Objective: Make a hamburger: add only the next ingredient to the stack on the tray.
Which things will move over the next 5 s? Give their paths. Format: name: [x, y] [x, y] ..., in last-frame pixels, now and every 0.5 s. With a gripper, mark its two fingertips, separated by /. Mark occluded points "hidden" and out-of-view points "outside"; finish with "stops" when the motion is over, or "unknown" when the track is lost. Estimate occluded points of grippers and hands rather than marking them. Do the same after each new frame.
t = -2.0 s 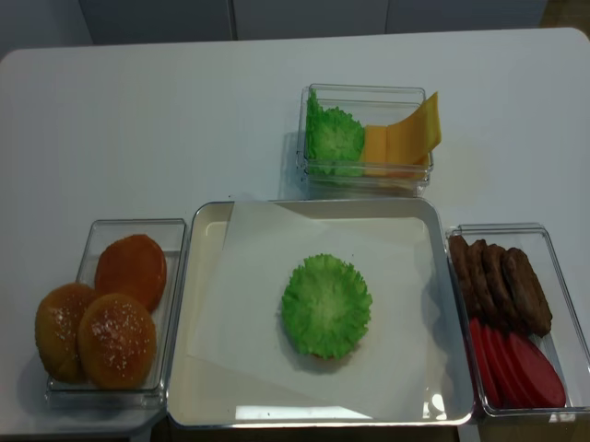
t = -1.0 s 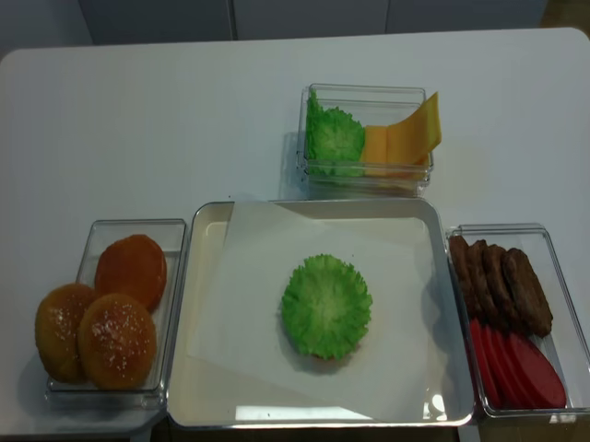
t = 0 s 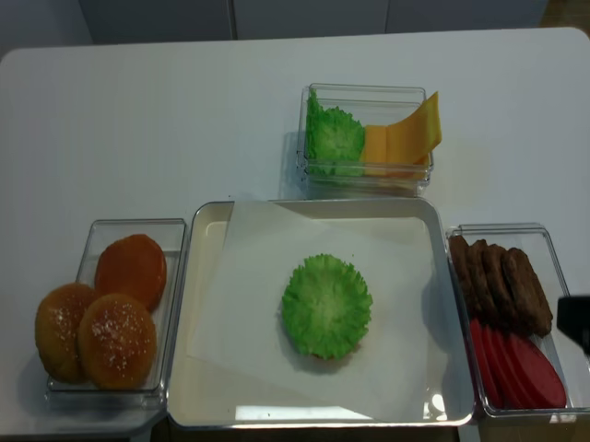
red tomato slice: [484, 364] [484, 364] [484, 364] [484, 364] [485, 364] [490, 362] [495, 354] [514, 325] [501, 241] [437, 236] [362, 264]
black robot gripper: outside [505, 363]/[539, 355] [489, 364]/[520, 356] [476, 366]/[503, 358] [479, 366]/[496, 360] [486, 362]/[494, 359] [496, 354]/[504, 350] [517, 325]/[526, 321] [507, 238]/[517, 234] [437, 237]/[446, 232] [354, 271]/[362, 264]

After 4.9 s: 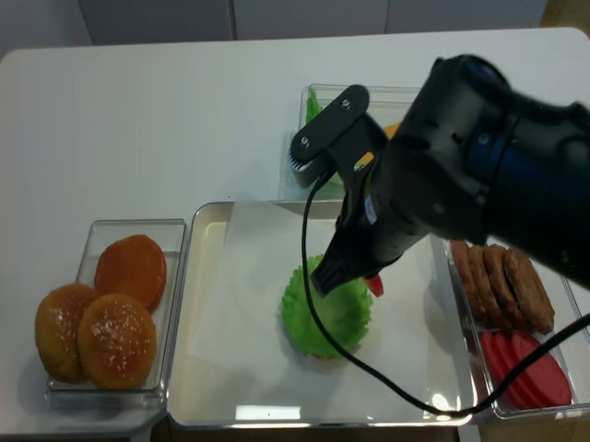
red tomato slice: [363, 263] [354, 270] [349, 280] [336, 310] [332, 315] stops
black robot gripper: [356, 270]/[363, 263] [347, 275]/[354, 269] [341, 286]/[349, 279] [332, 316]/[358, 289] [347, 308]/[377, 278] [516, 212]/[555, 200] outside outside outside outside outside

